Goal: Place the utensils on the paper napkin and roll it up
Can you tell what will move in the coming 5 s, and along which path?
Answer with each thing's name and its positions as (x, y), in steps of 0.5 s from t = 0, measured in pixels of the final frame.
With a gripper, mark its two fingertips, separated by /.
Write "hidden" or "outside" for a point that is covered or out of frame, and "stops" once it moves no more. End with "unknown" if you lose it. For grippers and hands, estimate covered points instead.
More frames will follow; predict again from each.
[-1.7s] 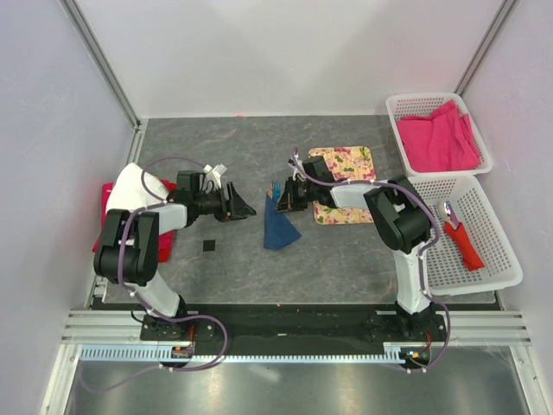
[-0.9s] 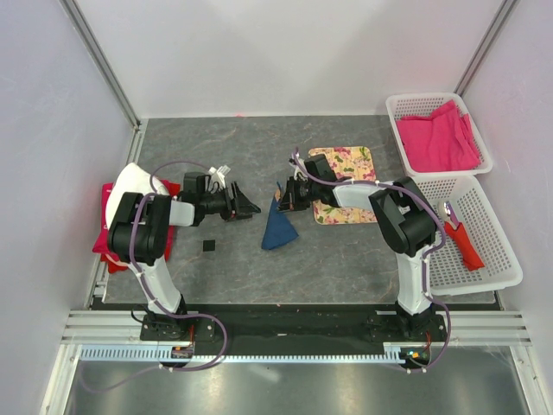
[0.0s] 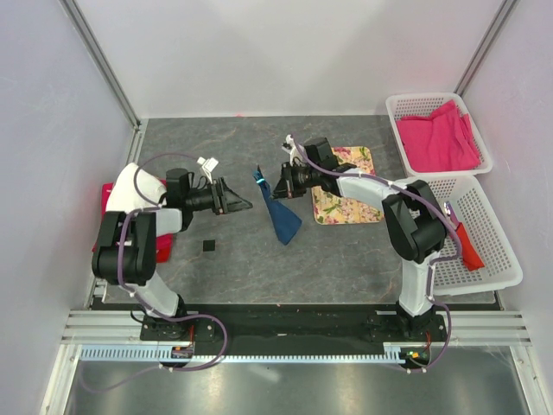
blue napkin roll with utensils: (279, 212) (275, 201) (270, 197) (264, 197) (259, 198) (259, 199) (257, 199) (256, 198) (251, 186) (239, 168) (237, 166)
robot's left gripper: (246, 205)/(252, 205) (238, 191)/(242, 199) (241, 184)/(244, 195) (248, 182)/(250, 197) (254, 186)/(254, 202) (254, 190)/(254, 196) (255, 185)/(255, 197) (256, 191)/(256, 193) (253, 183)/(253, 184) (235, 156)/(236, 156) (236, 155)/(237, 155)
robot's right gripper: (271, 199)/(271, 199) (265, 189)/(265, 189) (260, 178)/(260, 178) (252, 180)/(252, 180) (248, 184)/(248, 184) (248, 184)/(248, 184) (246, 184)/(246, 184) (245, 184)/(245, 184) (264, 141)/(272, 138) (265, 160)/(284, 146) (244, 173)/(263, 156)

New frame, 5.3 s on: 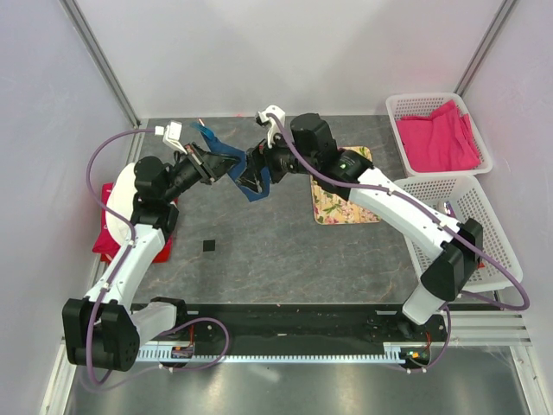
blue napkin roll with utensils: (237, 166) (236, 166) (237, 168) (239, 170) (241, 170) (244, 171) (247, 171) stops
robot's left gripper: (237, 157)/(238, 156) (239, 157)/(240, 157) (242, 159)/(242, 159) (245, 161)/(245, 162) (246, 163)/(246, 163) (247, 166)/(249, 167) (245, 165)/(251, 171) (249, 170)/(256, 174) (254, 170)/(256, 172) stops
robot's right gripper: (237, 180)/(256, 161) (236, 188)/(250, 174) (237, 190)/(240, 186) (237, 192)/(239, 189) (237, 193)/(237, 193) (242, 193)/(242, 193) (245, 192)/(245, 192) stops

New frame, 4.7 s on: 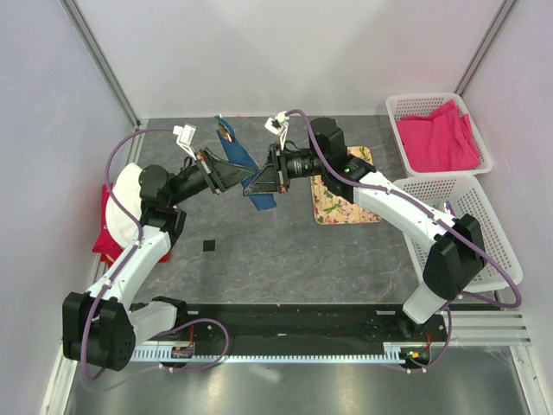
blue napkin roll with utensils: (248, 169) (250, 172) (251, 176) (251, 176) (251, 175) (251, 174) (255, 173) (275, 161) (343, 165) (416, 191) (435, 225)
robot's left gripper: (254, 168)/(254, 168) (255, 174)/(255, 174) (258, 177)/(259, 177) (259, 176)/(259, 176) (259, 175)/(259, 176) (259, 174)/(259, 174) (259, 174)/(260, 174) (258, 173)/(260, 175) (258, 181)/(261, 185) (263, 187)/(266, 192) (264, 192)/(268, 197)
robot's right gripper: (246, 190)/(246, 190) (249, 194)/(253, 185) (258, 187)/(262, 180) (257, 186)/(260, 180) (257, 188)/(259, 185) (257, 185)/(257, 185) (260, 184)/(260, 184) (273, 175)/(273, 175) (346, 171)/(346, 171) (416, 198)/(416, 198) (438, 231)/(438, 231)

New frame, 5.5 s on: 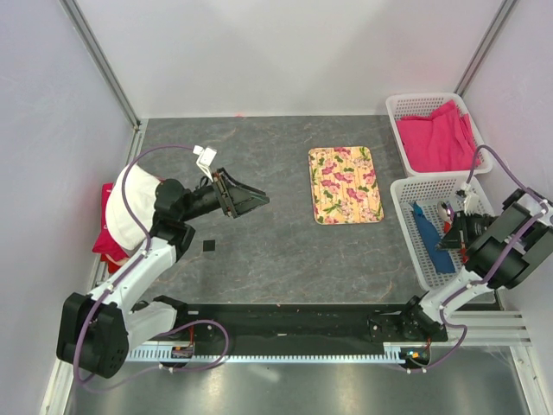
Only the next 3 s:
robot's left gripper: (265, 193)/(269, 198) (267, 196)/(271, 199) (267, 196)/(271, 200) (267, 194)/(272, 198) (267, 194)/(272, 198) (263, 194)/(269, 198) (219, 159)/(236, 158)
robot's right gripper: (436, 246)/(436, 246) (434, 249)/(434, 249) (433, 249)/(433, 249) (433, 249)/(440, 249) (439, 245)/(454, 244) (437, 223)/(460, 217) (361, 173)/(383, 161)

